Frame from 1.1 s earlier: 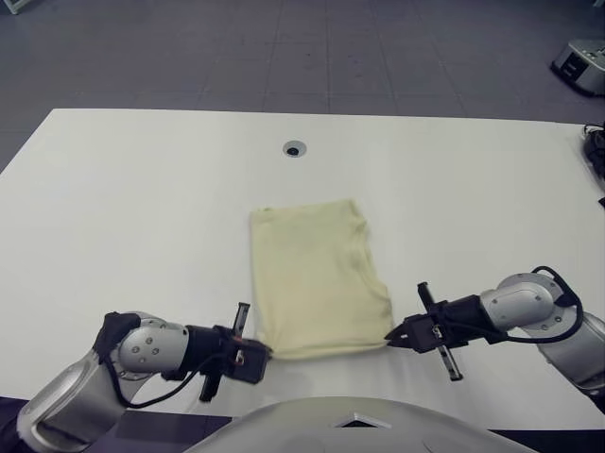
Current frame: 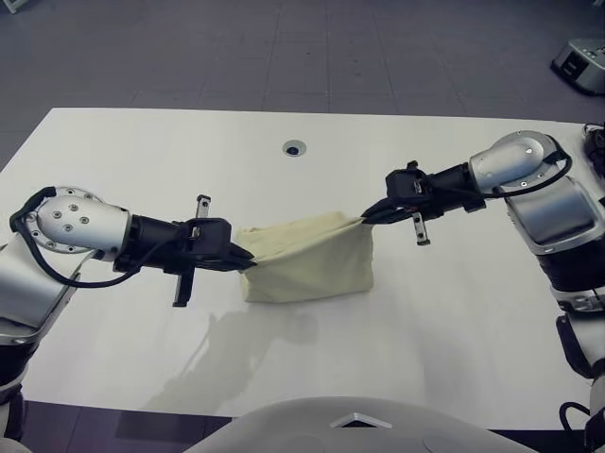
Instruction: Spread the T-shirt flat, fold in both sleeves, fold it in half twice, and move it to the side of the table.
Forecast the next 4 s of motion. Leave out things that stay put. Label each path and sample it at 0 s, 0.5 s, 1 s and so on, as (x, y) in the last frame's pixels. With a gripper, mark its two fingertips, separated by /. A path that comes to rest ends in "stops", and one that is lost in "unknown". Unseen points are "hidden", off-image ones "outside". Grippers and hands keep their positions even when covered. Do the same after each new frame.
pale yellow T-shirt: (308, 260) (304, 254) (300, 249) (299, 248) (304, 253) (346, 279) (372, 294) (425, 258) (483, 237)
left gripper: (254, 257)/(256, 264) (243, 218)/(247, 229) (232, 179)/(237, 194) (249, 203)/(262, 235) (258, 213)/(279, 255) (216, 170)/(252, 213) (189, 117)/(236, 158) (183, 103)/(237, 133) (162, 115)/(227, 126)
right gripper: (361, 216)/(362, 222) (346, 193)/(346, 203) (330, 170)/(330, 184) (338, 195)/(337, 227) (349, 213)/(348, 258) (364, 218)/(364, 274) (355, 249)/(353, 303) (418, 233)/(389, 262) (510, 173)/(447, 179)

